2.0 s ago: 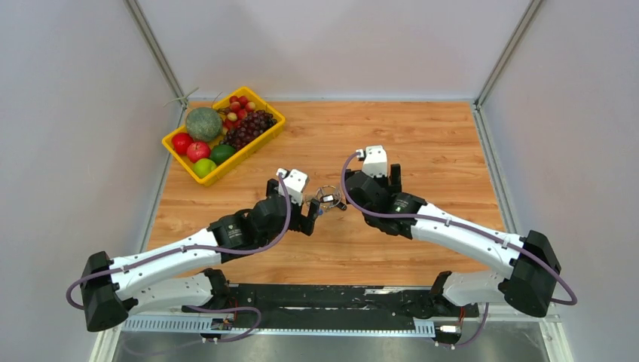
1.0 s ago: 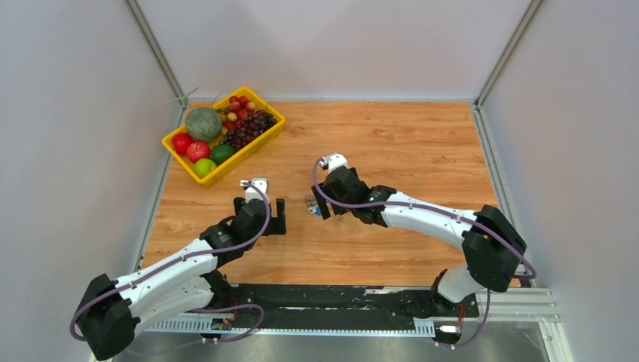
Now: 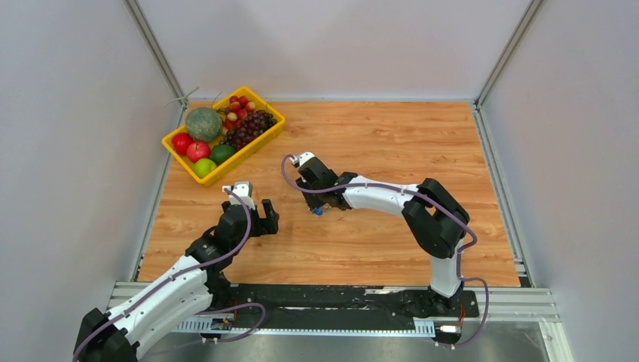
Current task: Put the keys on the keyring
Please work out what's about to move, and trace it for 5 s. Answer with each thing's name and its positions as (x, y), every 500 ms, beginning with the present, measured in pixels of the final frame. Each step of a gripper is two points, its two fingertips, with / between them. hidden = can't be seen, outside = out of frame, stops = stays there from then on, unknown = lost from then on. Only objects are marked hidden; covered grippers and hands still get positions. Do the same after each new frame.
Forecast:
robot's right gripper: (309, 201)/(314, 198) (306, 198)/(306, 198) (307, 199)/(311, 197) (304, 199)/(321, 192) (317, 216)/(333, 209) (316, 213)/(332, 206) (320, 182)/(326, 180) (320, 188)/(325, 186) stops

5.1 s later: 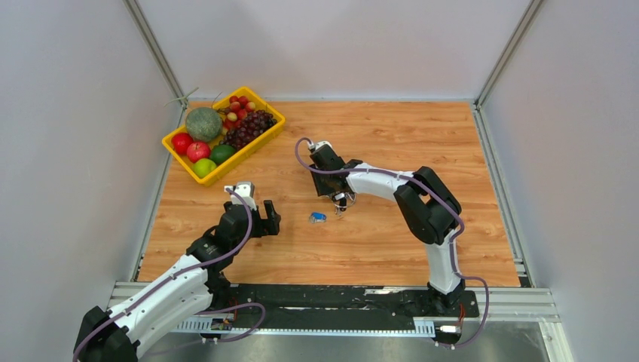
metal keyring with keys: (340, 199) (340, 199) (340, 199) (340, 199) (338, 202) (333, 199) (329, 195) (323, 193) (316, 203) (308, 200) (300, 202)
robot's left gripper: (253, 216)/(278, 215) (253, 216)/(278, 215) (253, 216)/(278, 215) (253, 216)/(278, 215) (253, 216)/(278, 215) (253, 216)/(278, 216) (257, 215)/(281, 215) (269, 203)/(291, 209) (282, 192)/(299, 206) (291, 181)/(306, 201) (293, 178)/(308, 200)
robot's right gripper: (319, 190)/(326, 187) (320, 188)/(326, 186) (321, 186)/(327, 185) (324, 187)/(328, 186) (328, 188)/(328, 188) (331, 183)/(331, 183) (328, 172)/(328, 172) (328, 172)/(328, 172) (318, 177)/(318, 177) (305, 173)/(305, 173) (294, 174)/(294, 174)

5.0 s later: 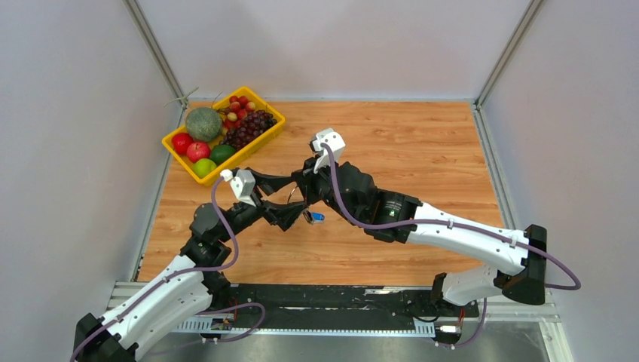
metal keyring with keys: (300, 202) (297, 203) (295, 204) (294, 208) (295, 210) (295, 210) (291, 207) (290, 205) (287, 201) (284, 200) (281, 198)
robot's left gripper: (293, 178)/(308, 200) (292, 175)/(307, 194) (298, 182)/(305, 190) (299, 187)/(299, 187) (298, 188)/(298, 188) (298, 188)/(298, 188) (295, 189)/(295, 189) (293, 188)/(293, 188) (287, 181)/(287, 181) (282, 179)/(282, 179) (280, 178)/(280, 178)
robot's right gripper: (293, 174)/(293, 174) (288, 181)/(288, 181) (288, 179)/(288, 179) (287, 177)/(287, 177) (292, 180)/(292, 180) (291, 181)/(291, 181) (293, 188)/(294, 187) (295, 197)/(303, 191) (299, 200)/(307, 195) (287, 196)/(295, 191) (280, 191)/(288, 186)

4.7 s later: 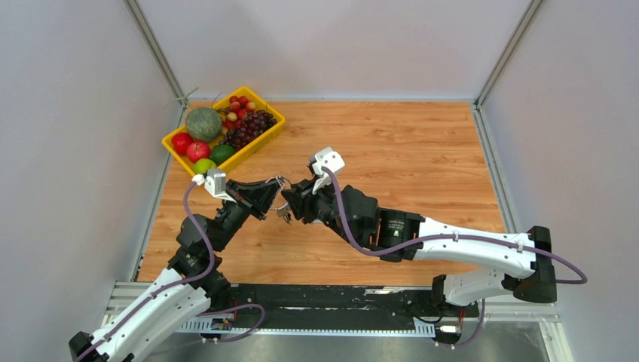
metal keyring with keys: (282, 198) (280, 199) (280, 198) (280, 199) (280, 198) (278, 197) (278, 199) (277, 198) (283, 202) (293, 212) (299, 206)
robot's left gripper: (281, 178)/(281, 178) (278, 177)/(278, 177) (276, 177)/(276, 177) (276, 177)/(276, 177) (276, 177)/(276, 177) (275, 175)/(275, 175) (275, 176)/(275, 176) (283, 188)/(289, 195) (282, 195)/(290, 206) (281, 196)/(289, 212) (284, 192)/(293, 209)
robot's right gripper: (283, 192)/(290, 187) (280, 188)/(288, 184) (276, 186)/(283, 183) (275, 186)/(281, 183) (276, 184)/(279, 183) (275, 184)/(278, 182) (276, 183)/(276, 183) (278, 184)/(278, 184) (291, 188)/(291, 188) (297, 194)/(297, 194) (291, 187)/(291, 187)

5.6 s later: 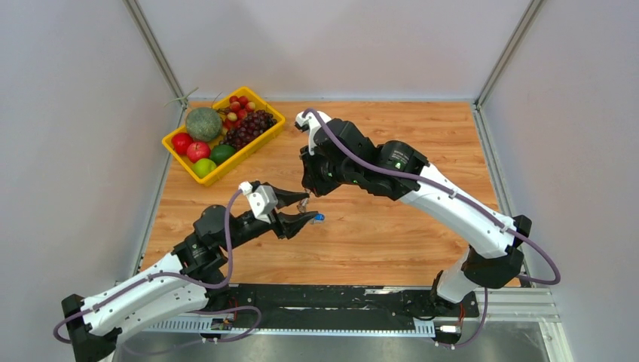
metal keyring with keys: (306, 200) (305, 197) (310, 196) (321, 193) (321, 184) (327, 194) (319, 194) stops
robot's left gripper: (308, 194)/(317, 211) (299, 189)/(310, 204) (301, 192)/(310, 208) (309, 182)/(320, 199) (314, 171)/(326, 188) (312, 168)/(325, 186) (317, 170)/(327, 184) (320, 171)/(328, 183) (318, 169)/(325, 179) stops
robot's right gripper: (304, 183)/(304, 183) (305, 179)/(305, 179) (308, 177)/(308, 177) (318, 169)/(318, 169) stops

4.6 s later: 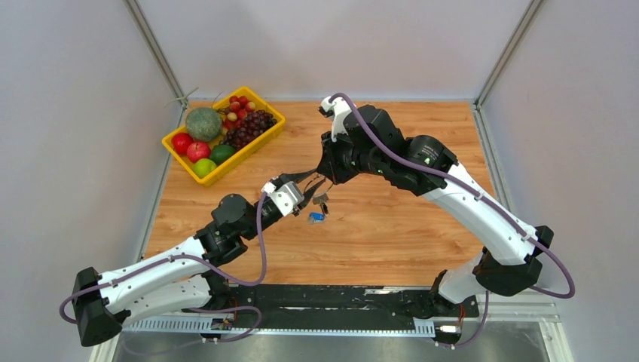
metal keyring with keys: (319, 191) (322, 195) (317, 189) (311, 186) (298, 183) (282, 185) (272, 187) (270, 191) (270, 193) stops
robot's left gripper: (318, 169)/(324, 179) (317, 169)/(323, 177) (317, 171)/(317, 171) (313, 169)/(313, 169) (299, 165)/(299, 165) (275, 163)/(275, 163) (268, 168)/(268, 168) (264, 174)/(264, 174) stops
robot's right gripper: (320, 169)/(320, 169) (320, 169)/(320, 169) (319, 168)/(319, 168) (316, 168)/(319, 166) (326, 170)/(336, 165) (331, 200)/(341, 195) (320, 214)/(330, 212) (307, 222)/(316, 222) (304, 217)/(312, 218) (308, 213)/(314, 214) (308, 214)/(309, 214)

